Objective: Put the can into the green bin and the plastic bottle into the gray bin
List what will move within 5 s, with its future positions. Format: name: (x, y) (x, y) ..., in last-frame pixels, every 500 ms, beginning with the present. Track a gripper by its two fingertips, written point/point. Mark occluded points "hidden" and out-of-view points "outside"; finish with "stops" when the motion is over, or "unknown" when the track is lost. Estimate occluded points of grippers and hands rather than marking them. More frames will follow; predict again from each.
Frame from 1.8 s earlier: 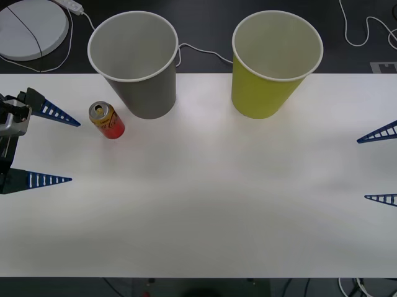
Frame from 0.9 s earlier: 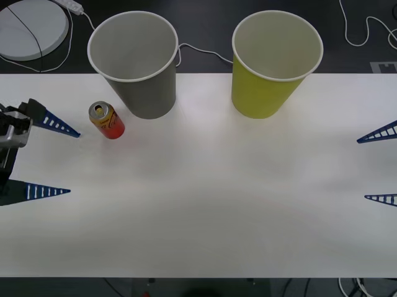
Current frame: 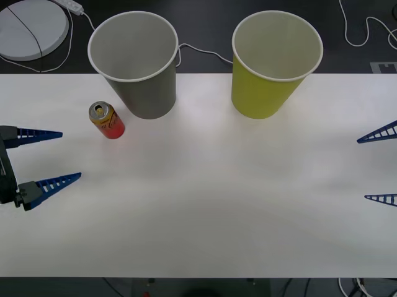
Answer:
robot's left gripper: (81, 174)/(63, 137) (84, 162)/(56, 135) (90, 163)/(57, 139) (97, 159)/(65, 139) (102, 152)/(71, 134) (105, 145)/(76, 128) (110, 140)/(82, 123) (118, 135)/(91, 119) (126, 130)/(98, 114) (129, 127)/(102, 110) (127, 124)/(109, 113)

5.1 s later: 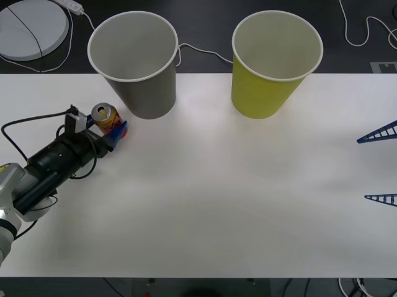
red and gold soda can: (109, 121) (109, 122) (97, 132) (78, 135) (60, 133) (47, 125) (56, 101) (98, 68) (159, 35) (220, 5) (275, 1)
robot's left gripper: (125, 123)/(111, 114) (121, 121)/(115, 117) (108, 135)/(103, 130) (90, 138)/(86, 132) (72, 142)/(70, 134) (57, 135)/(56, 126) (72, 114)/(70, 104) (114, 74)/(111, 64) (172, 39)/(168, 30) (240, 8)/outside outside

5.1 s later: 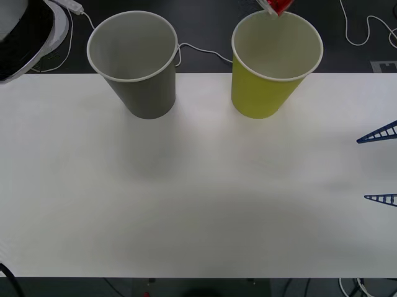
red and gold soda can: (282, 0) (297, 0) (293, 8) (271, 67) (266, 76) (263, 81) stops
robot's left gripper: outside outside (315, 4)/outside (323, 13)/outside outside outside (117, 17)/outside (82, 67)/(72, 22) (64, 103)/(63, 51) (50, 141)/(57, 88) (49, 165)/(60, 112)

